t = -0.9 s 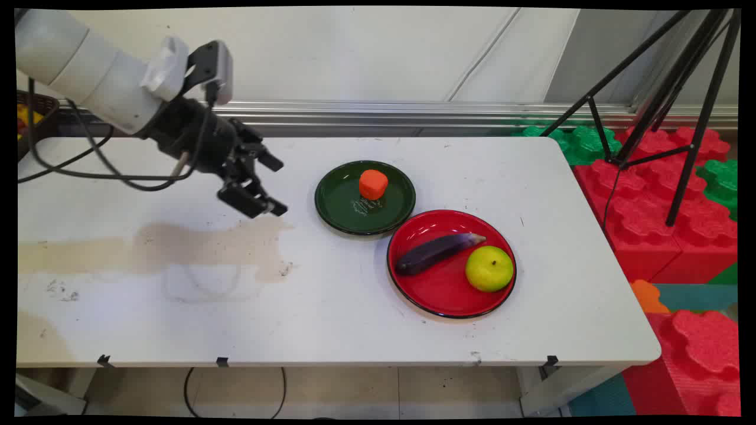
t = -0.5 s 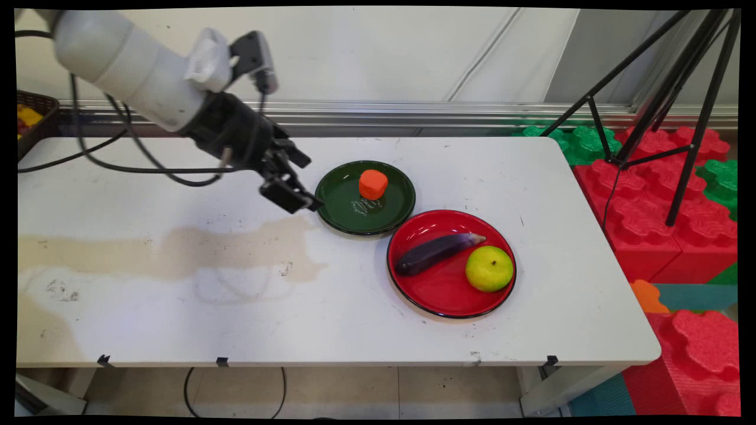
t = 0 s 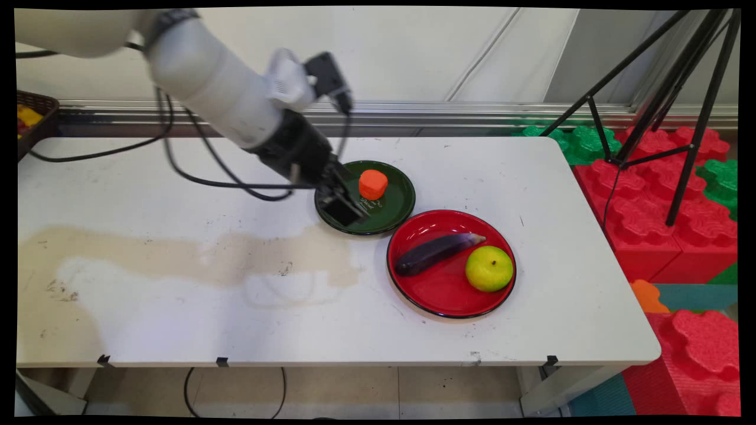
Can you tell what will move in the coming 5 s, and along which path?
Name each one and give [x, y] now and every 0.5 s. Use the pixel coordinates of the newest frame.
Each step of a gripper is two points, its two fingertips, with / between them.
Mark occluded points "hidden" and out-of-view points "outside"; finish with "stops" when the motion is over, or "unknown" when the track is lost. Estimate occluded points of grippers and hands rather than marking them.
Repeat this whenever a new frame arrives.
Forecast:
purple eggplant: [436, 251] [436, 251] [436, 251] [436, 251] [436, 251] [435, 241] [427, 204] [407, 172] [385, 159] [380, 167] [377, 177]
black robot gripper: [359, 221]/[351, 181] [396, 240]/[385, 204] [416, 256]/[403, 220] [434, 272]/[420, 236] [432, 266]/[423, 247] [429, 254]/[421, 237] [422, 217]/[412, 202] [404, 182]/[393, 169] [382, 167]/[373, 156] [380, 174]/[369, 163] [378, 182]/[367, 172]

